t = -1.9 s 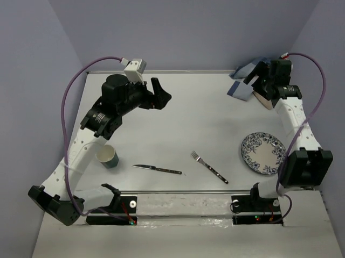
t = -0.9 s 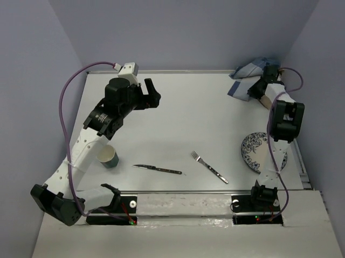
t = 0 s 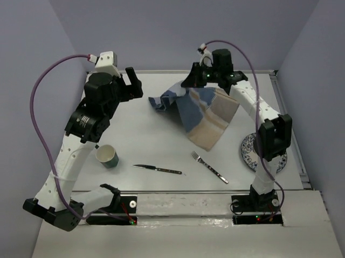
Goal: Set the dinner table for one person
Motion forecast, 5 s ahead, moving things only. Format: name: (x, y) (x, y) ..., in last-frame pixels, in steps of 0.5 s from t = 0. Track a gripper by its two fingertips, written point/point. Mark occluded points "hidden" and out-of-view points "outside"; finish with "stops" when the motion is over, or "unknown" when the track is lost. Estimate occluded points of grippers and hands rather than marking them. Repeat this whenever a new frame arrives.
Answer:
blue and tan plaid placemat: (198, 111) (193, 118) (193, 118) (193, 118) (193, 118) (193, 118) (193, 117) (193, 117) (186, 106) (175, 90) (175, 64)
robot's left gripper: (118, 85)/(140, 82) (130, 110)/(149, 107) (152, 141)/(163, 138) (156, 138)/(164, 132) (154, 133)/(160, 127) (160, 129)/(160, 129) (154, 121)/(154, 121) (147, 116)/(147, 116) (143, 88)/(143, 88) (103, 44)/(103, 44) (99, 19)/(99, 19)
robot's right gripper: (182, 85)/(184, 85) (202, 113)/(211, 114) (219, 137)/(227, 139) (217, 135)/(224, 137) (215, 138)/(223, 140) (216, 145)/(229, 149) (212, 152)/(224, 154) (218, 154)/(220, 154) (221, 117)/(221, 117) (251, 55)/(251, 55) (250, 28)/(250, 28)

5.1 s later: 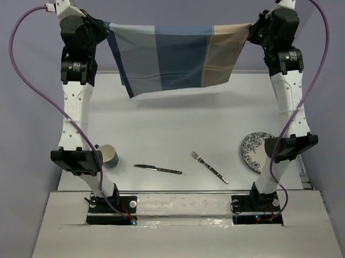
blue and tan plaid placemat: (175, 59) (177, 100) (181, 113) stops
blue floral plate: (264, 153) (264, 153) (264, 153) (264, 153) (264, 153) (263, 153) (263, 153) (251, 125) (249, 118) (230, 115) (201, 110)
robot's left gripper: (100, 21)/(100, 21) (126, 114)/(126, 114) (132, 132)/(132, 132) (126, 136)/(126, 136) (124, 138)/(126, 137) (132, 112)/(148, 109) (139, 109)/(155, 109) (133, 111)/(150, 109) (137, 113)/(154, 114) (136, 114)/(154, 114) (135, 102)/(153, 100)
robot's right gripper: (252, 28)/(252, 28) (232, 119)/(232, 119) (229, 143)/(229, 143) (235, 144)/(235, 144) (232, 142)/(239, 146) (256, 128)/(256, 128) (255, 136)/(255, 136) (257, 97)/(264, 105) (259, 133)/(264, 146) (263, 126)/(263, 126) (210, 100)/(210, 100)

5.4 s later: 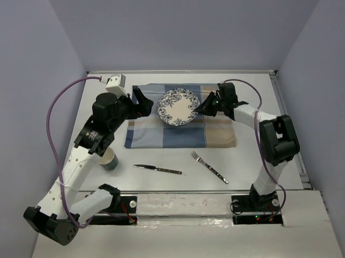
blue floral plate: (178, 107) (177, 112) (177, 116) stops
dark-handled fork: (210, 167) (210, 167) (210, 167) (210, 167) (210, 167) (193, 152) (167, 129) (145, 109) (148, 115) (149, 120) (149, 121)
robot's left gripper: (134, 103)/(152, 102) (133, 104)/(151, 103) (114, 86)/(135, 81) (108, 113)/(128, 108) (109, 116)/(128, 111) (115, 116)/(133, 112) (116, 114)/(134, 110) (107, 105)/(127, 100) (107, 110)/(126, 105) (113, 113)/(132, 109) (116, 114)/(135, 110)
robot's right gripper: (194, 110)/(194, 110) (187, 114)/(197, 120) (167, 108)/(174, 108) (182, 160)/(190, 156) (202, 171)/(214, 169) (212, 173)/(219, 172) (198, 160)/(198, 160) (144, 117)/(145, 117) (151, 121)/(151, 121) (149, 125)/(150, 125) (146, 128)/(156, 127)

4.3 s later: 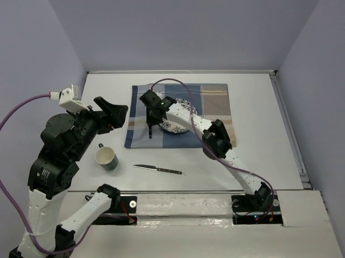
dark-handled knife: (157, 169) (157, 169) (157, 169) (157, 169) (160, 164) (187, 130) (202, 116) (205, 118) stops
dark green mug: (107, 158) (107, 158) (107, 158) (107, 158) (107, 158) (107, 158) (107, 158) (107, 158) (107, 158) (107, 158) (131, 129)
robot's left gripper: (109, 110)/(128, 105) (116, 115)/(135, 111) (112, 107)/(132, 104) (115, 103)/(135, 100) (114, 102)/(134, 99) (115, 106)/(135, 103) (118, 108)/(137, 105) (122, 108)/(141, 105) (103, 95)/(124, 90) (84, 103)/(105, 96) (85, 111)/(106, 104)
robot's right gripper: (150, 124)/(151, 124) (144, 125)/(153, 126) (155, 142)/(165, 138) (166, 173)/(173, 164) (162, 175)/(162, 175) (195, 111)/(195, 111) (205, 121)/(206, 121) (203, 123)/(209, 123) (167, 113)/(181, 111) (102, 150)/(116, 143) (116, 150)/(116, 150)

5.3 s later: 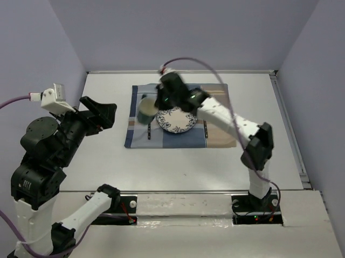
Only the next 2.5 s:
dark green mug: (147, 110) (228, 74) (219, 86) stops
robot's left gripper: (96, 109)/(116, 103) (114, 104)/(134, 100) (121, 102)/(141, 98) (122, 100)/(142, 97) (120, 88)/(141, 85) (102, 73)/(123, 68)
robot's right gripper: (156, 105)/(156, 105) (239, 75)/(239, 75) (228, 80)/(228, 80) (226, 83)/(228, 83) (219, 66)/(235, 72) (279, 40)/(297, 41)

